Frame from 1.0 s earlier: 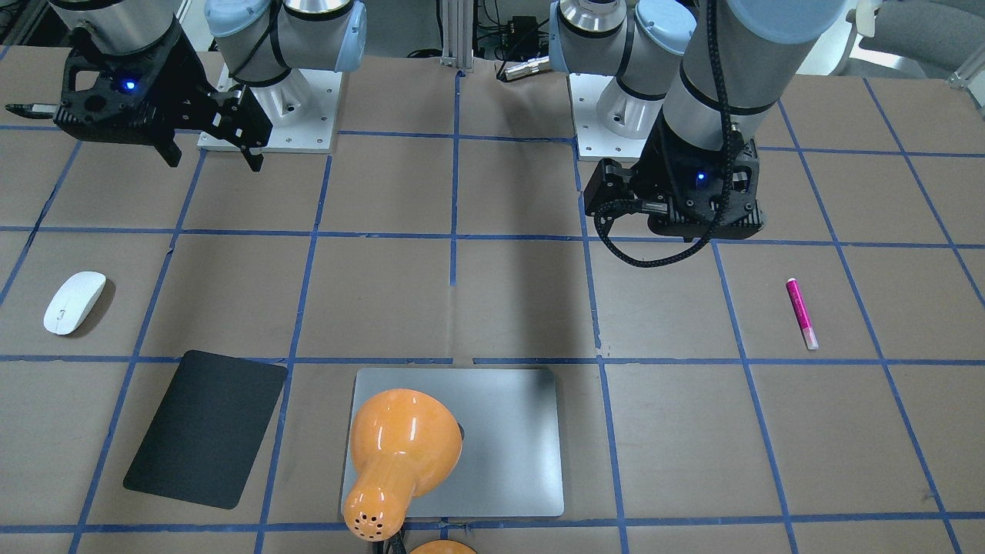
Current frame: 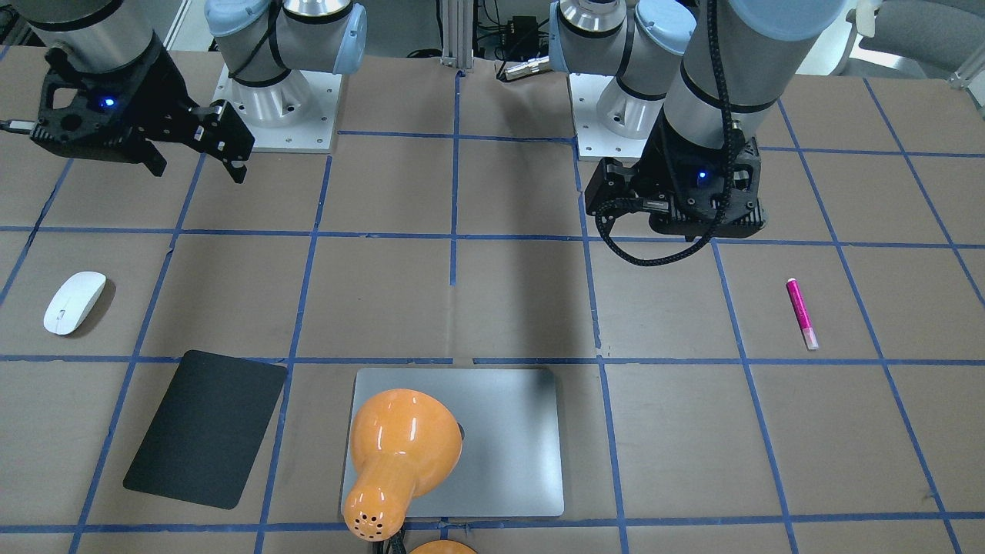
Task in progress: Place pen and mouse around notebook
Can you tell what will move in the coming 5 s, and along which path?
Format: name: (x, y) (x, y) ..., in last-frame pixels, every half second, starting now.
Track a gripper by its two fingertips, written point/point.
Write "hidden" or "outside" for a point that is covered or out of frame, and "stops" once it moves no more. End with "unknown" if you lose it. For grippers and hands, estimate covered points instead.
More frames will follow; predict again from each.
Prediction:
white computer mouse: (74, 302) (74, 302) (74, 302) (74, 302) (74, 302) (74, 302) (74, 302) (70, 301) (61, 300) (52, 299) (52, 313)
pink pen: (802, 314) (802, 314) (802, 314) (802, 314) (802, 314) (802, 314) (802, 314) (786, 312) (750, 306) (715, 301) (647, 296)
robot's left gripper: (682, 235)/(606, 232) (691, 239)/(616, 237) (766, 247)/(698, 254) (826, 281)/(764, 280) (836, 307)/(783, 300) (825, 312)/(778, 305) (806, 317)/(785, 314) (804, 318)/(792, 316) (799, 316)/(787, 317) (742, 306)/(732, 311) (648, 295)/(640, 304)
robot's right gripper: (237, 181)/(164, 174) (122, 208)/(60, 188) (68, 246)/(10, 228) (69, 287)/(16, 271) (79, 305)/(28, 289) (91, 312)/(42, 297) (99, 314)/(51, 299) (100, 312)/(53, 298) (97, 308)/(59, 297) (83, 302)/(50, 292) (59, 309)/(24, 298)

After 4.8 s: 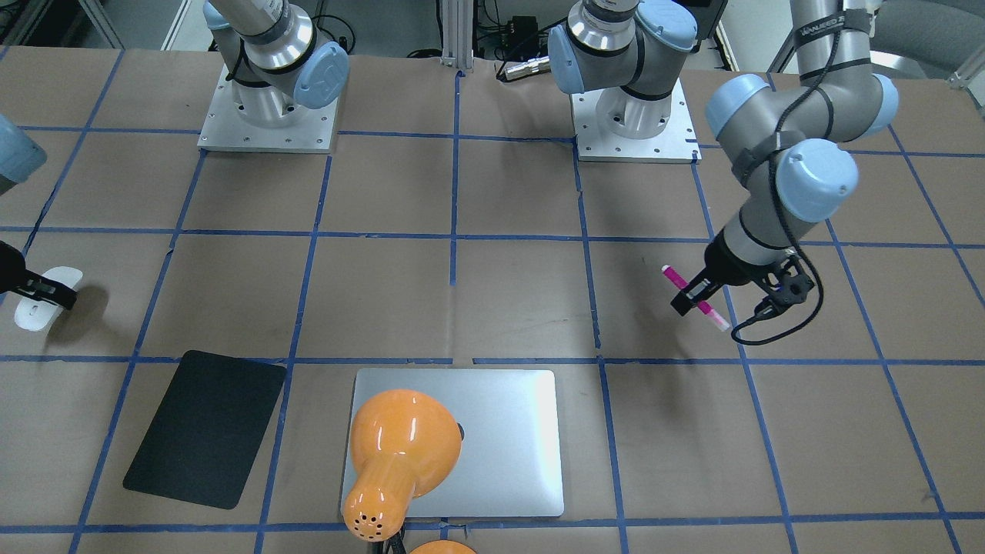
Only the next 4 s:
white computer mouse: (48, 299) (56, 331) (78, 362) (124, 394) (170, 425) (199, 445) stops
pink pen: (696, 299) (589, 293) (513, 292) (490, 298) (466, 305) (451, 309) stops
robot's left gripper: (697, 299)/(688, 306) (586, 291)/(580, 302) (498, 288)/(495, 300) (461, 296)/(459, 309) (455, 294)/(448, 321) (501, 262)/(462, 299) (589, 227)/(526, 240) (655, 223)/(584, 218) (677, 231)/(605, 224)
robot's right gripper: (72, 303)/(38, 292) (54, 327)/(18, 316) (107, 370)/(69, 359) (164, 430)/(124, 421) (214, 443)/(174, 436) (223, 441)/(172, 433) (221, 397)/(153, 387) (229, 276)/(152, 268) (248, 214)/(173, 209)

